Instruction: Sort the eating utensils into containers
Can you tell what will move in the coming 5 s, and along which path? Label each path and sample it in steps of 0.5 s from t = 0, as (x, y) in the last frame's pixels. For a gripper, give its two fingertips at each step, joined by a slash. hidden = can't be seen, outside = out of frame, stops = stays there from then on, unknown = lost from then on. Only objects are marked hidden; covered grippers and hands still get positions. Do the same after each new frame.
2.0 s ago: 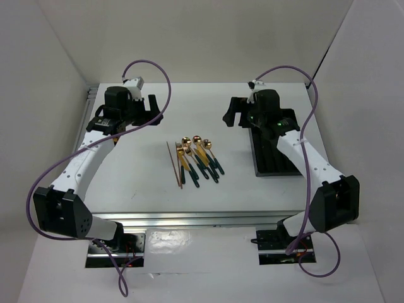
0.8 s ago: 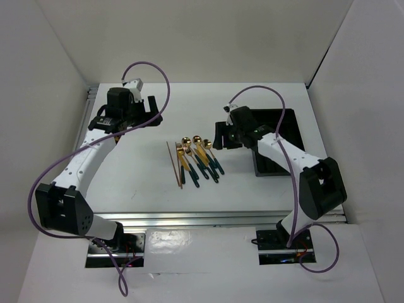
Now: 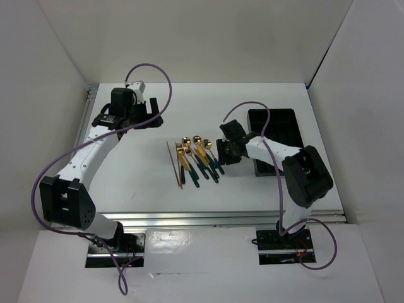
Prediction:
gold spoon with green handle: (214, 157) (214, 157) (215, 156) (217, 153) (220, 151) (235, 131) (254, 129) (260, 131) hidden hidden (258, 150)
robot's right gripper: (219, 164)/(226, 163) (218, 167)/(225, 166) (220, 169)/(224, 168) (219, 166)/(223, 166) (220, 162)/(223, 162) (235, 145)/(238, 145) (258, 144)/(261, 144) (262, 145)/(265, 145) (261, 153)/(264, 153) (258, 157)/(264, 157) (253, 145)/(262, 145)

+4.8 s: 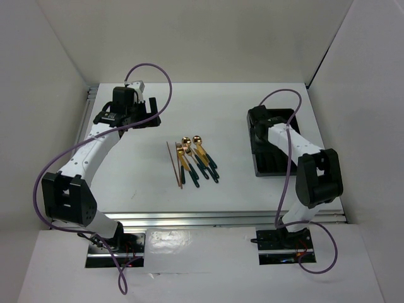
gold spoon with green handle: (205, 152) (205, 152) (205, 152) (205, 152) (207, 150) (208, 148) (220, 138) (245, 131) (255, 135) hidden (258, 149)
robot's right gripper: (257, 154)/(265, 153) (228, 132)/(248, 131) (212, 149)/(227, 146) (211, 161)/(220, 159) (212, 163)/(218, 162) (214, 161)/(217, 161) (223, 155)/(226, 155) (251, 136)/(254, 136) (260, 149)/(263, 149) (260, 154)/(263, 154) (260, 158)/(263, 158)

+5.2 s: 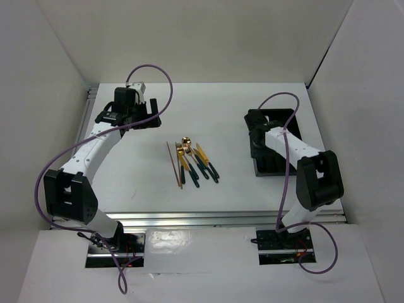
gold spoon with green handle: (194, 153) (194, 153) (194, 153) (195, 153) (195, 153) (196, 153) (195, 153) (198, 149) (226, 131) (251, 129) hidden
robot's right gripper: (258, 157)/(265, 157) (243, 140)/(263, 140) (212, 153)/(228, 149) (200, 160)/(209, 157) (197, 160)/(202, 158) (198, 163)/(202, 162) (199, 163)/(202, 162) (202, 161)/(204, 160) (230, 128)/(233, 127) (259, 148)/(262, 148) (260, 153)/(263, 152)

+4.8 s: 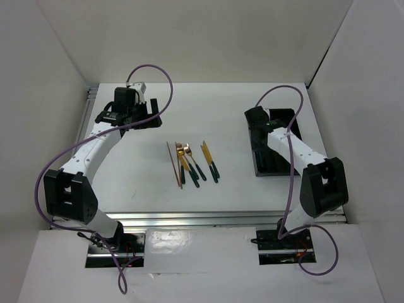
gold fork with green handle: (195, 162) (195, 162) (195, 162) (195, 162) (195, 162) (195, 162) (195, 162) (195, 162) (196, 161) (197, 159) (226, 141)
robot's right gripper: (260, 150)/(263, 150) (259, 154)/(262, 154) (258, 154)/(265, 154) (237, 142)/(252, 142) (201, 158)/(215, 154) (195, 158)/(205, 155) (199, 165)/(205, 162) (199, 172)/(205, 169) (199, 171)/(203, 170) (200, 169)/(202, 168) (216, 146)/(218, 146)

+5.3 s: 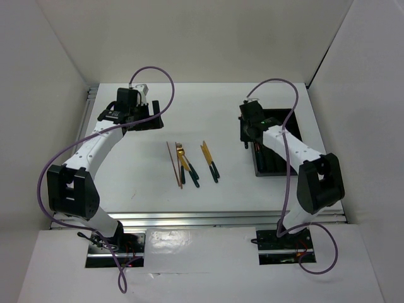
gold fork with green handle: (244, 129) hidden (266, 144) (266, 147) stops
robot's left gripper: (144, 126)/(162, 124) (143, 125)/(162, 123) (142, 125)/(161, 123) (142, 125)/(161, 123) (142, 125)/(161, 123) (149, 127)/(166, 126) (161, 133)/(176, 131) (169, 146)/(182, 144) (174, 156)/(186, 155) (173, 158)/(186, 157) (171, 158)/(183, 157)
robot's right gripper: (245, 138)/(247, 138) (267, 147)/(270, 147) (270, 150)/(272, 150) (267, 155)/(272, 154) (261, 142)/(277, 142) (238, 127)/(258, 127) (217, 139)/(226, 138) (212, 152)/(217, 151) (214, 158)/(218, 157) (212, 165)/(216, 164) (213, 167)/(216, 166)

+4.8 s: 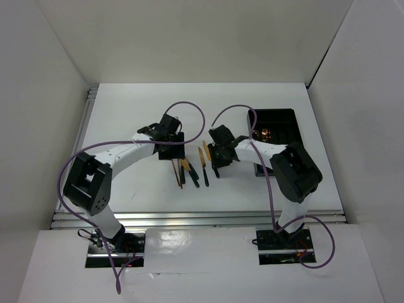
gold knife with green handle: (211, 159) (209, 158) (214, 147) hidden hidden hidden (277, 150) stops
robot's left gripper: (171, 159)/(184, 158) (170, 156)/(183, 155) (166, 153)/(181, 152) (159, 147)/(174, 144) (147, 142)/(162, 138) (140, 141)/(155, 136) (140, 141)/(154, 137) (143, 140)/(158, 136) (149, 132)/(164, 128) (147, 132)/(163, 129) (146, 134)/(161, 130)
robot's right gripper: (213, 167)/(217, 167) (211, 165)/(213, 164) (215, 163)/(217, 162) (251, 135)/(253, 135) (274, 142)/(276, 142) (280, 148)/(282, 148) (278, 154)/(281, 154) (270, 142)/(283, 142) (217, 145)/(226, 144) (201, 167)/(209, 166) (203, 173)/(210, 172)

